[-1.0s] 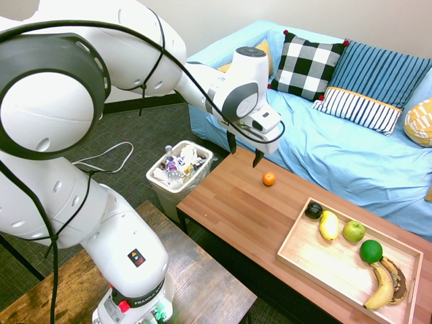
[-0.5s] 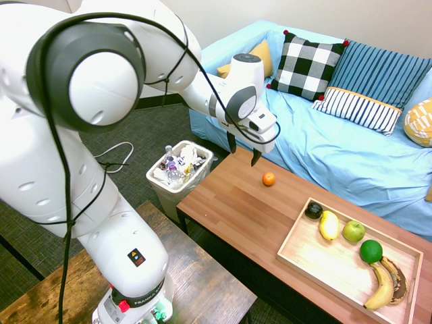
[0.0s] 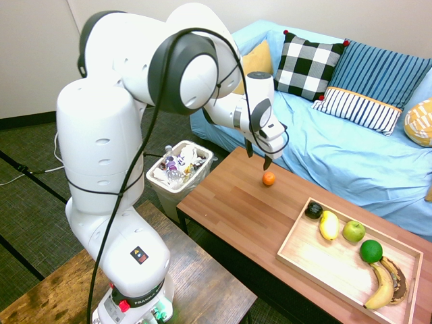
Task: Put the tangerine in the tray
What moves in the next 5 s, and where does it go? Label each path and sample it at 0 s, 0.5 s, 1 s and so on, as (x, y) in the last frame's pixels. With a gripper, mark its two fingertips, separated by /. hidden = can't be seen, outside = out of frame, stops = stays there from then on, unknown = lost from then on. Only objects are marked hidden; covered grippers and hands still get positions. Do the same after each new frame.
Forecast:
orange tangerine: (269, 179) (269, 179) (269, 179) (269, 178) (271, 178) (272, 177) (295, 198) (323, 224) (328, 248) (324, 254) (324, 255)
gripper: (265, 167)/(252, 155) (274, 176)/(262, 164) (277, 182)/(266, 171) (278, 186)/(267, 174) (275, 184)/(266, 175) (275, 180)/(270, 174) (308, 178)/(301, 172) (337, 222)/(330, 214) (332, 252)/(326, 244) (328, 259)/(322, 250) (328, 258)/(322, 250)

